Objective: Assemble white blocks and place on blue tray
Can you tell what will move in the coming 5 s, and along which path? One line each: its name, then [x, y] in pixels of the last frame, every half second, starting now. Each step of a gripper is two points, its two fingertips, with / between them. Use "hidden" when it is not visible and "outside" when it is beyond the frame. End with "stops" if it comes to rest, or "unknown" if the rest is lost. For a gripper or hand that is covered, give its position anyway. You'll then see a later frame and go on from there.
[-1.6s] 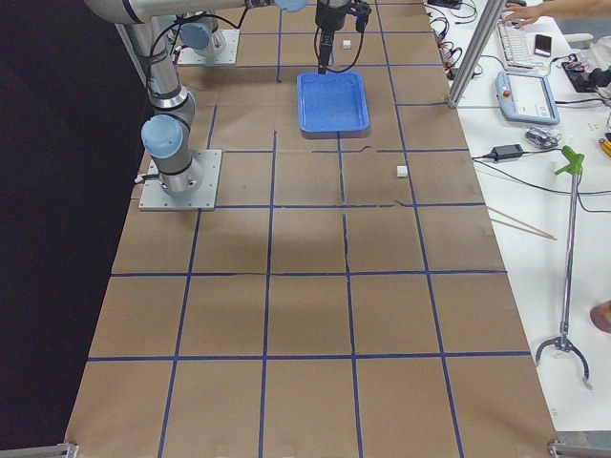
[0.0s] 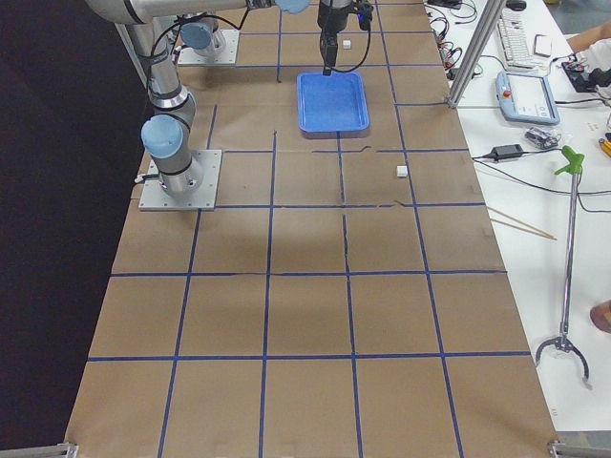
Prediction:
small white block: [347, 44] hidden hidden hidden [347, 44] [347, 44] [348, 39] [351, 47] [342, 67] [333, 83] [329, 91]
robot's left gripper: outside outside [350, 1]/[353, 10] [356, 26]/[357, 35] [350, 39]/[351, 48] [350, 42]/[351, 47] [353, 38]/[351, 42] [356, 47]/[350, 49] [348, 70]/[340, 71] [334, 90]/[326, 91] [331, 98]/[323, 98]
robot's right gripper: [325, 56]/[327, 75] [331, 64]/[349, 80] [345, 88]/[373, 97] [377, 111]/[408, 111] [404, 131]/[433, 129] [407, 151]/[434, 150] [400, 160]/[425, 159] [392, 169]/[416, 169] [385, 175]/[409, 175] [387, 176]/[411, 175] [390, 172]/[413, 171]

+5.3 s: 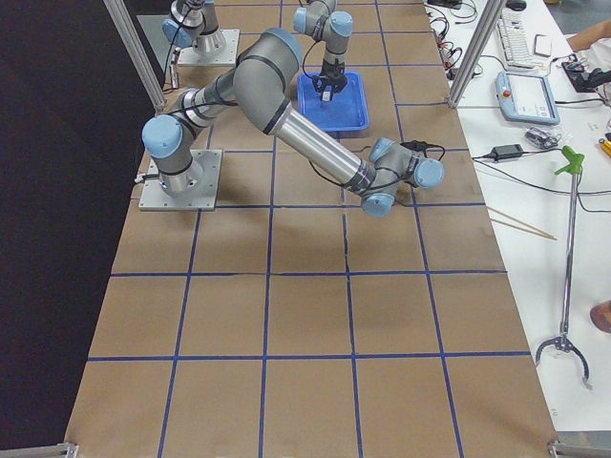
robot's left gripper: [331, 99]/[322, 98] [336, 97]/[317, 96] [340, 81]/[319, 82] [335, 38]/[313, 41] outside outside outside outside outside stops
robot's right gripper: [391, 172]/[412, 171] [397, 171]/[407, 171] [405, 166]/[414, 166] [401, 139]/[411, 138] [376, 113]/[385, 113] [354, 99]/[363, 99] [336, 94]/[345, 94] [326, 98]/[334, 98] [321, 100]/[329, 100] stops

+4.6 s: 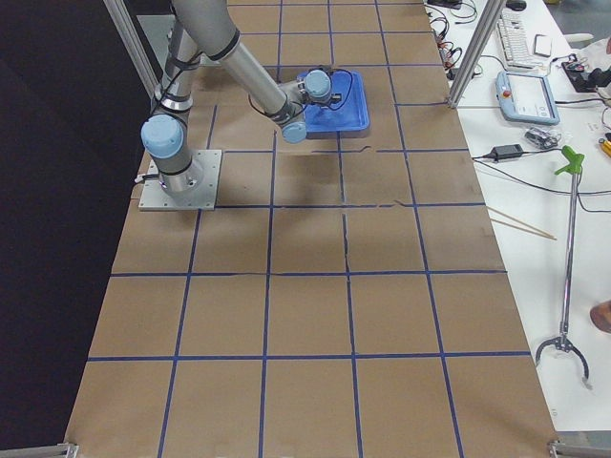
robot's right gripper: [321, 104]/[329, 103] [320, 101]/[329, 101] [320, 101]/[328, 101] [320, 101]/[328, 101] [320, 101]/[328, 101] [320, 102]/[328, 102] [319, 101]/[331, 101] [316, 100]/[336, 101] [318, 99]/[339, 100] [322, 98]/[344, 100] [327, 93]/[349, 96]

